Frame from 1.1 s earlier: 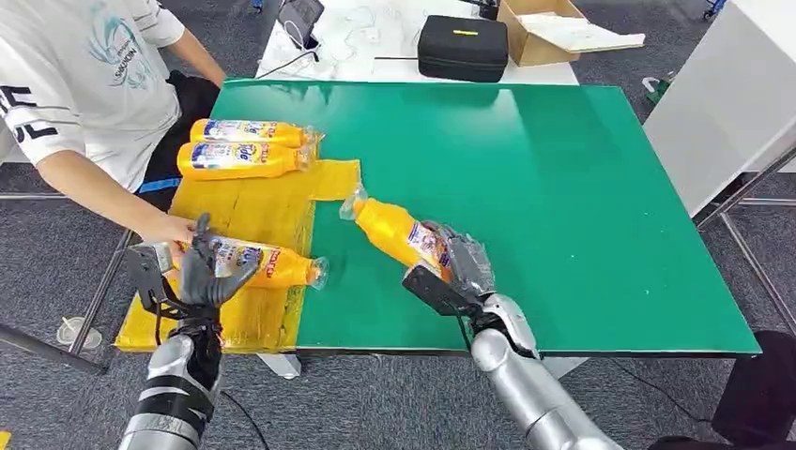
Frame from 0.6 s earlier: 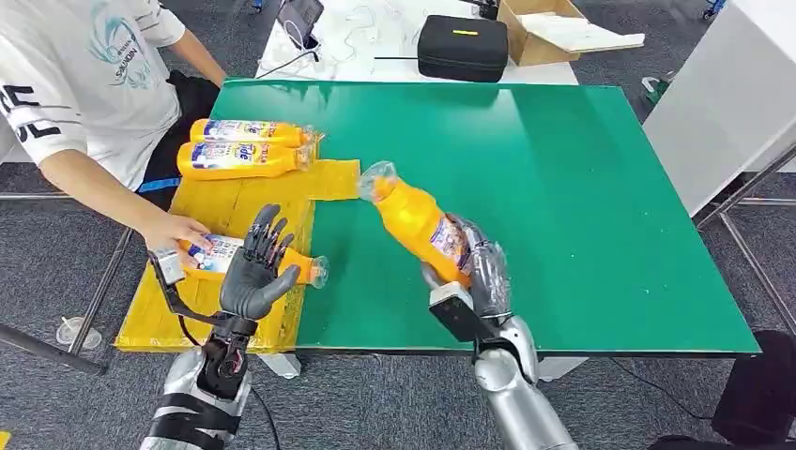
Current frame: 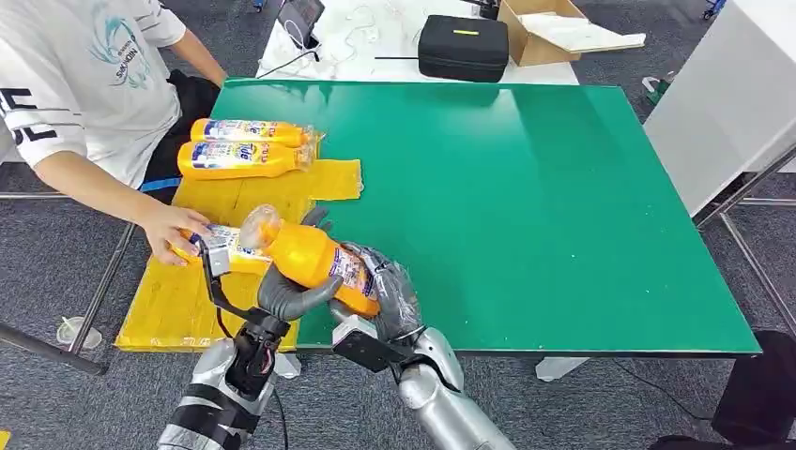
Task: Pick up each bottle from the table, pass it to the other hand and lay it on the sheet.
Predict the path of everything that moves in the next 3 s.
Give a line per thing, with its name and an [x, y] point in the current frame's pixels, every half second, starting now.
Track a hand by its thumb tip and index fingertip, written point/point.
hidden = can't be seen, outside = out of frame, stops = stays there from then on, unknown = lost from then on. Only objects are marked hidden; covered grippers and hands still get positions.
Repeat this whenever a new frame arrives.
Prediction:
orange juice bottle: [317, 264] [307, 262] [298, 264] [272, 238] [224, 200] [251, 232] [240, 251]
orange juice bottle: [240, 249] [239, 213] [234, 193] [231, 186] stops
left robot hand: [340, 280]/[330, 225] [333, 277]/[333, 232] [322, 272]/[318, 239] [300, 240]/[282, 215] [255, 211]/[211, 167] [269, 254]/[285, 208] [259, 269]/[277, 230]
right robot hand: [335, 306]/[345, 244] [326, 307]/[335, 245] [315, 310]/[323, 244] [331, 301]/[358, 222] [387, 273]/[408, 188] [404, 265]/[414, 175] [384, 270]/[403, 178]
human hand on the left: [210, 223]/[209, 236] [205, 196]/[208, 204] [194, 174]/[203, 183] [190, 137]/[201, 154] [220, 55]/[231, 67] [224, 57]/[235, 70] [229, 62]/[241, 75]

